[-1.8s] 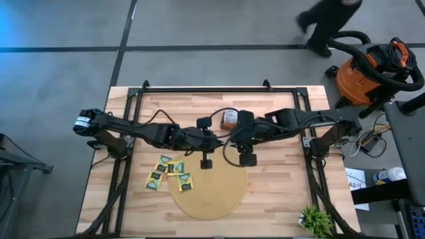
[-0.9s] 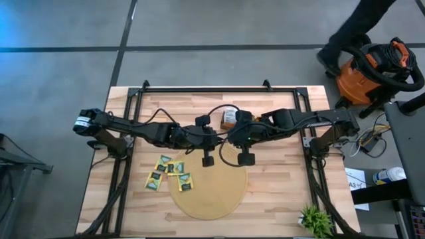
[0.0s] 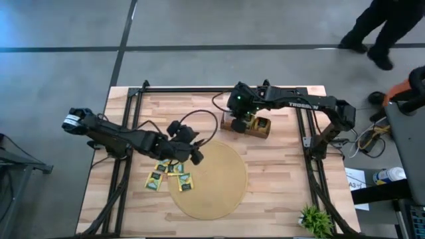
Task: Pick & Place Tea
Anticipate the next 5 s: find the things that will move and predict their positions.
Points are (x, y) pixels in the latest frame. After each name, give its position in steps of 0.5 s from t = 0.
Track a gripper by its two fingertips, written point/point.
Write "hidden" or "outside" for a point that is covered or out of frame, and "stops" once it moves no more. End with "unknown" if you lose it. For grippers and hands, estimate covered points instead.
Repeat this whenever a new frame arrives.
yellow-green tea bag: (185, 182) (185, 182) (185, 182) (185, 182) (185, 182) (185, 182) (185, 182) (185, 182) (188, 180) (194, 172) (196, 171)
round tan placemat: (207, 179) (207, 179) (207, 179) (207, 179) (207, 179) (207, 179) (207, 179) (207, 179) (209, 178) (215, 167) (216, 164)
robot's left gripper: (200, 133)/(204, 139) (198, 133)/(202, 138) (198, 133)/(202, 138) (198, 133)/(202, 138) (195, 133)/(200, 139) (182, 150)/(186, 154) (181, 177)/(183, 183) (180, 179)/(179, 186) (187, 180)/(187, 186) (195, 169)/(199, 172) (196, 168)/(199, 173)
robot's right gripper: (231, 117)/(231, 117) (231, 117)/(231, 117) (232, 118)/(232, 118) (231, 121)/(231, 121) (232, 122)/(233, 119) (227, 122)/(228, 117) (219, 151)/(220, 146) (203, 167)/(205, 164) (205, 178)/(206, 175) (208, 178)/(210, 175) (208, 175)/(210, 172)

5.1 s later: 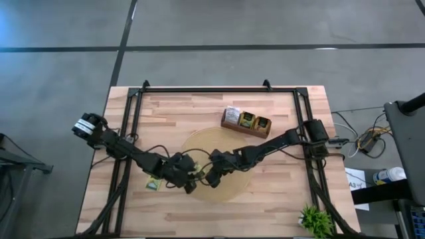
yellow-green tea bag: (197, 171) (196, 170) (196, 170) (204, 169) (206, 170) hidden hidden (222, 163) (219, 163) stops
robot's left gripper: (196, 170)/(199, 176) (195, 175)/(198, 180) (195, 172)/(198, 177) (206, 174)/(208, 179) (209, 171)/(212, 176) (210, 169)/(212, 174) (206, 158)/(208, 164) (210, 151)/(212, 156) (213, 153)/(215, 158) (213, 155)/(214, 160) (213, 159)/(213, 159)
robot's right gripper: (207, 174)/(210, 171) (206, 167)/(208, 164) (204, 165)/(206, 162) (209, 164)/(211, 161) (210, 167)/(213, 165) (212, 168)/(213, 167) (221, 165)/(221, 165) (226, 166)/(226, 166) (222, 164)/(222, 164) stops

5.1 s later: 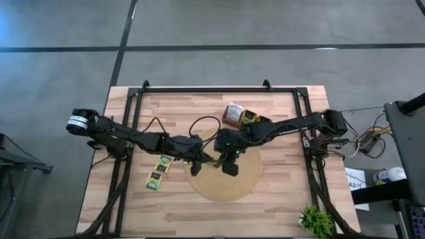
yellow-green tea bag: (215, 162) (214, 152) (214, 146) (214, 140) (214, 134) (215, 135) hidden hidden hidden hidden hidden
robot's left gripper: (212, 159)/(212, 159) (211, 149)/(211, 150) (201, 131)/(201, 131) (210, 132)/(210, 132) (210, 131)/(210, 132) (211, 133)/(211, 133) (209, 141)/(211, 144) (209, 143)/(211, 145) (208, 145)/(211, 148) stops
robot's right gripper: (219, 163)/(219, 162) (225, 144)/(227, 138) (228, 134)/(229, 129) (215, 136)/(217, 131) (216, 139)/(217, 136) (217, 138)/(217, 138) (242, 131)/(242, 131) (250, 120)/(250, 120) (249, 123)/(249, 123) (249, 122)/(249, 122) (249, 122)/(251, 117)

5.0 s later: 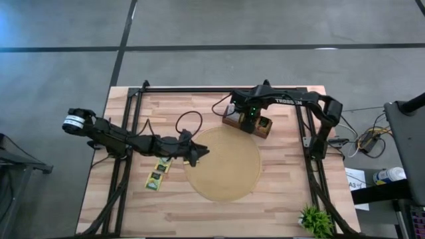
robot's left gripper: (207, 148)/(210, 151) (199, 162)/(201, 165) (179, 157)/(183, 160) (179, 154)/(184, 155) (181, 153)/(185, 154) (184, 156)/(188, 157) (188, 155)/(192, 156) stops
robot's right gripper: (249, 122)/(251, 117) (240, 130)/(243, 124) (220, 146)/(223, 142) (214, 157)/(216, 155) (202, 164)/(203, 162) (197, 159)/(198, 158) (199, 162)/(200, 161) stops

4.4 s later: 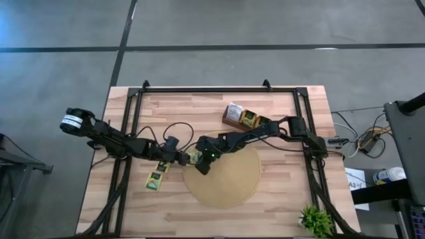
yellow-green tea bag: (195, 157) (195, 158) (195, 158) (195, 158) (196, 157) (197, 157) (201, 154) (201, 153) (203, 153) (210, 146) (216, 135)
robot's left gripper: (187, 156)/(190, 157) (187, 154)/(191, 155) (189, 156)/(192, 157) (188, 162)/(191, 163) (191, 162)/(191, 162) (188, 160)/(188, 160) (197, 156)/(197, 156) (200, 154)/(200, 154) (200, 153)/(201, 154) (197, 146)/(199, 151) (202, 137)/(204, 141)
robot's right gripper: (200, 164)/(200, 163) (200, 164)/(200, 163) (200, 164)/(200, 163) (200, 164)/(200, 162) (198, 164)/(199, 162) (200, 159)/(200, 157) (203, 156)/(203, 152) (204, 156)/(204, 149) (206, 153)/(206, 153) (212, 152)/(212, 152) (218, 133)/(218, 133)

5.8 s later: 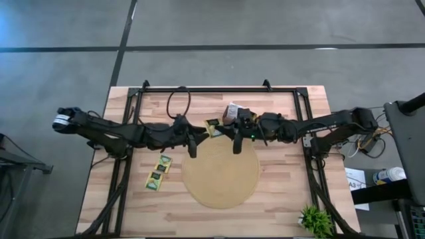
yellow-green tea bag: (214, 127) (221, 125) (221, 125) (221, 124) (220, 124) (222, 128) (224, 133) (225, 137) (225, 137) (226, 134) (226, 130)
robot's left gripper: (208, 129)/(210, 133) (208, 122)/(209, 125) (214, 124)/(215, 128) (219, 126)/(220, 129) (220, 129)/(220, 130) (218, 135)/(219, 136) (224, 139)/(224, 139) (225, 140)/(225, 140) (225, 140)/(225, 141) (225, 137)/(225, 138) (219, 133)/(220, 137)
robot's right gripper: (215, 127)/(215, 127) (222, 125)/(222, 125) (221, 124)/(221, 124) (221, 123)/(221, 123) (221, 125)/(221, 124) (229, 133)/(231, 128) (231, 136)/(231, 130) (229, 136)/(230, 130) (229, 136)/(229, 133) (230, 133)/(230, 133) (236, 128)/(236, 128)

